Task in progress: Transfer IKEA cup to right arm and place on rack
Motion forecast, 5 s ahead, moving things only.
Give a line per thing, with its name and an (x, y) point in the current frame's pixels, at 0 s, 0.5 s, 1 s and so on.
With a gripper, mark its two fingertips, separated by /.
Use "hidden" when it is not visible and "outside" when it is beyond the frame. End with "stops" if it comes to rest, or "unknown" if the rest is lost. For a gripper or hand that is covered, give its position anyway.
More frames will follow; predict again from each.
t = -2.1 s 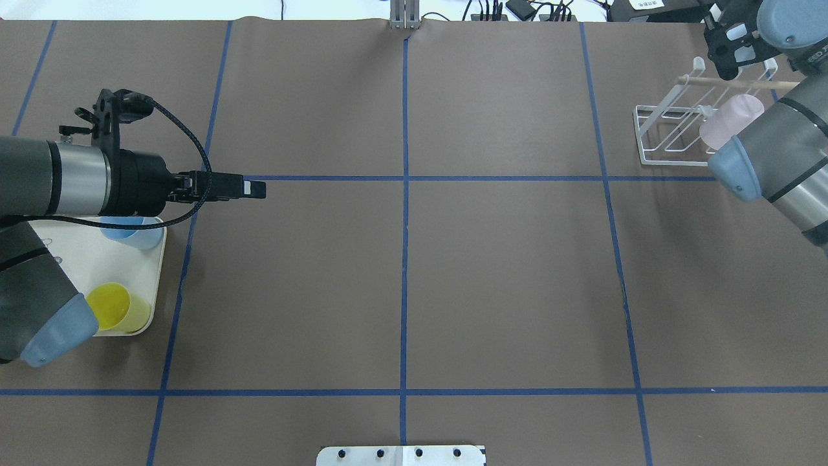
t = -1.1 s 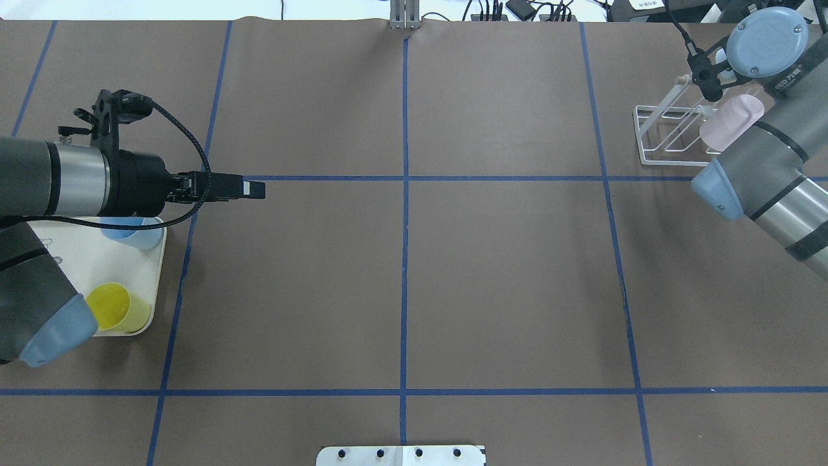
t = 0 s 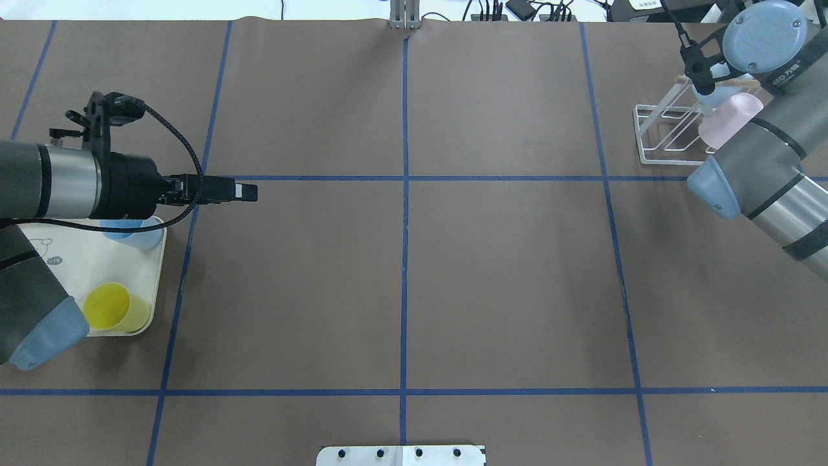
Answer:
white cup: hidden (48, 311) (48, 311) (48, 311) (48, 311) (48, 311) (49, 311) (50, 311) (46, 303) (42, 262) (114, 231)
robot's left gripper: (206, 194)/(239, 194) (121, 167)/(159, 180) (60, 170)/(103, 188) (43, 185)/(86, 202) outside/(32, 247) outside/(33, 290) (13, 284)/(46, 308) (31, 294)/(40, 300) (29, 291)/(29, 291) (2, 242)/(3, 243) (63, 206)/(63, 206)
robot's right gripper: (761, 59)/(745, 11) (721, 80)/(727, 24) (666, 124)/(692, 73) (609, 158)/(640, 115) (603, 167)/(634, 125) (603, 168)/(633, 127) (605, 170)/(636, 128) (605, 170)/(636, 129) (604, 172)/(634, 131) (584, 183)/(612, 141) (531, 206)/(559, 165)

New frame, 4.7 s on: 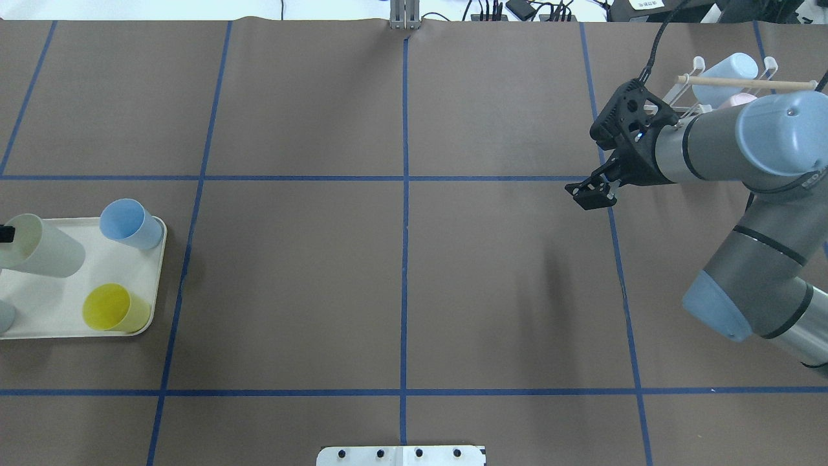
white cup: (41, 247) (147, 223) (252, 200) (284, 207) (316, 215) (348, 222) (353, 225) (354, 225) (353, 225) (356, 220) (361, 212)
robot's left gripper: (12, 233)/(12, 234) (97, 194)/(97, 194) (220, 196)/(220, 195) (300, 219)/(300, 219) (312, 221)/(312, 220) (319, 219)/(319, 219) (322, 221)/(323, 220) stops
robot's right gripper: (570, 189)/(598, 147) (511, 211)/(539, 170) (418, 233)/(450, 188) (372, 258)/(406, 210) (358, 272)/(392, 220) (353, 277)/(386, 223) (351, 273)/(384, 219) (350, 272)/(384, 217) (349, 267)/(380, 215) (351, 257)/(376, 216) (358, 247)/(383, 206)

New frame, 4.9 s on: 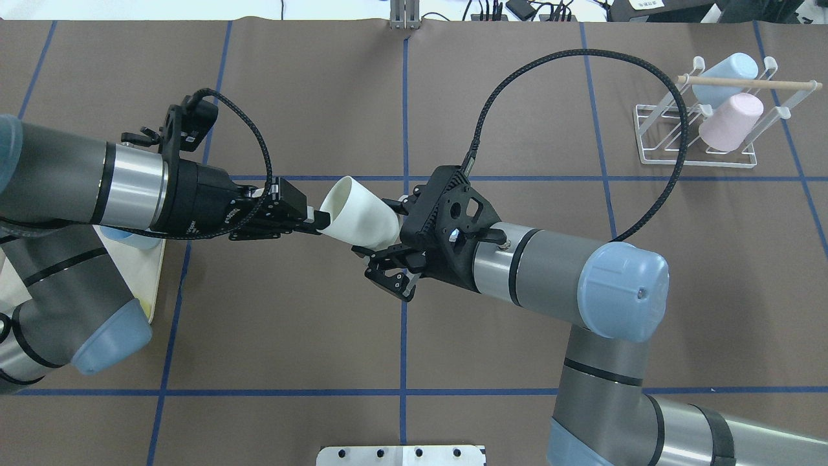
white cup: (358, 215) (381, 195) (406, 175) (491, 131) (581, 106) (643, 96) (705, 85) (753, 79) (750, 83) (748, 85) (744, 86)
robot's left gripper: (322, 225)/(328, 222) (291, 214)/(320, 197) (220, 187)/(252, 177) (150, 170)/(184, 175) (139, 172)/(172, 179) stops
robot's right gripper: (357, 249)/(382, 208) (364, 241)/(388, 200) (405, 208)/(431, 170) (491, 161)/(518, 124) (603, 132)/(621, 88) (731, 106)/(733, 57) (768, 107)/(760, 62) (751, 107)/(742, 65) (753, 113)/(743, 73) (751, 111)/(741, 72) (746, 111)/(736, 72)

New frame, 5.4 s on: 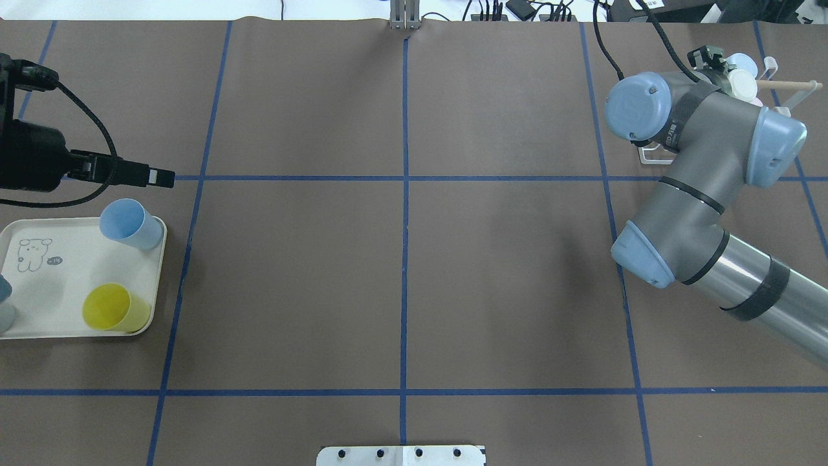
robot's left gripper: (139, 173)/(172, 180) (139, 174)/(172, 181) (135, 177)/(168, 184) (96, 192)/(130, 204) (54, 181)/(98, 193) (72, 186)/(116, 197) (82, 192)/(126, 203) (98, 201)/(125, 209) (104, 206)/(121, 211) (107, 209)/(117, 211) (112, 208)/(112, 208)
robot's right gripper: (740, 110)/(729, 73) (741, 111)/(725, 75) (738, 114)/(716, 66) (706, 106)/(695, 51) (661, 133)/(671, 75) (605, 153)/(633, 99) (582, 161)/(618, 113) (582, 165)/(618, 117) (582, 166)/(618, 118) (581, 167)/(617, 119) (576, 166)/(611, 118)

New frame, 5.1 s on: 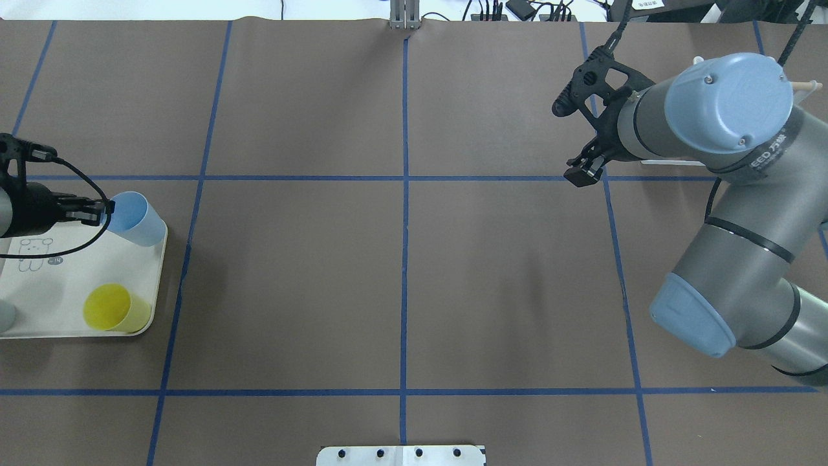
blue cup: (135, 219) (160, 199) (225, 194) (292, 197) (332, 225) (360, 241) (372, 243) (381, 245) (384, 244) (395, 239) (431, 222)
robot's left gripper: (111, 206)/(112, 206) (129, 185)/(130, 185) (206, 175)/(207, 175) (268, 190)/(268, 190) (317, 223)/(317, 223) (331, 230)/(332, 230) (344, 233)/(345, 233) (353, 234)/(354, 234) (355, 236)/(355, 236) (350, 238)/(360, 233) (318, 227)/(351, 213)
robot's right gripper: (573, 165)/(608, 118) (528, 179)/(563, 136) (458, 222)/(488, 180) (409, 271)/(434, 222) (392, 286)/(415, 232) (384, 293)/(407, 237) (383, 293)/(405, 237) (382, 291)/(404, 234) (381, 288)/(402, 235) (384, 279)/(401, 238) (405, 276)/(422, 237)

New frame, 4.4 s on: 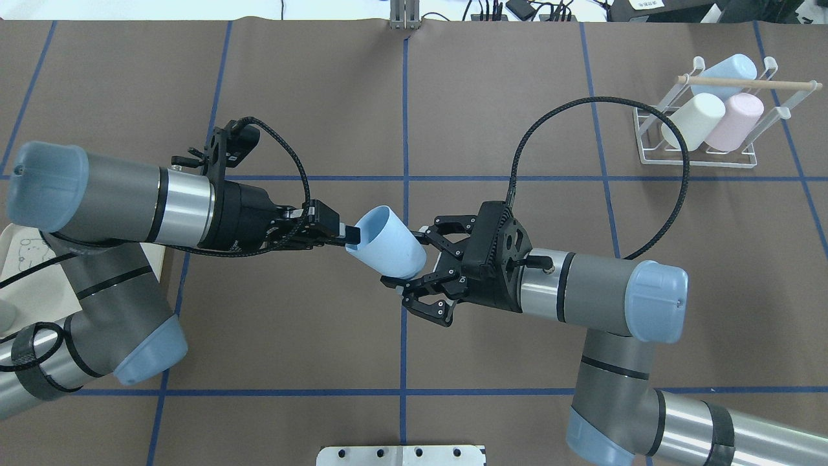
blue cup: (386, 243) (422, 226) (458, 209) (532, 157) (638, 86) (695, 46) (735, 19) (732, 35) (712, 52) hidden (686, 82)
robot's left gripper: (353, 237)/(357, 235) (330, 233)/(359, 220) (283, 220)/(316, 214) (271, 223)/(303, 218) (268, 225)/(300, 220) (267, 225)/(300, 220) (266, 224)/(299, 219) stops
robot's right gripper: (383, 279)/(400, 238) (396, 278)/(413, 238) (445, 252)/(464, 218) (531, 190)/(552, 159) (647, 120)/(664, 81) (732, 41)/outside (775, 21)/outside (771, 39)/(761, 1) (751, 57)/(740, 21) (747, 63)/(735, 29) (737, 70)/(723, 32)

